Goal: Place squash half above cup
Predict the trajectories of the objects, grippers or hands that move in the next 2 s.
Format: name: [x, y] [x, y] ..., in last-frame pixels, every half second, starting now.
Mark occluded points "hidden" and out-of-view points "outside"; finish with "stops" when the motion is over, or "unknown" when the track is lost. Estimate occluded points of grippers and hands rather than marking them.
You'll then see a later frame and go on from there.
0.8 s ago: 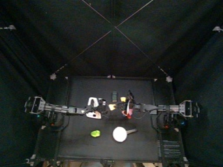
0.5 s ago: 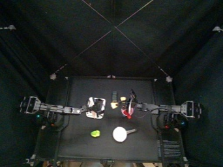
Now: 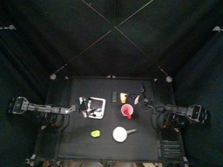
yellow squash half: [123, 96] [127, 96] [127, 99] stops
robot's left gripper: [93, 104] [89, 104] stops

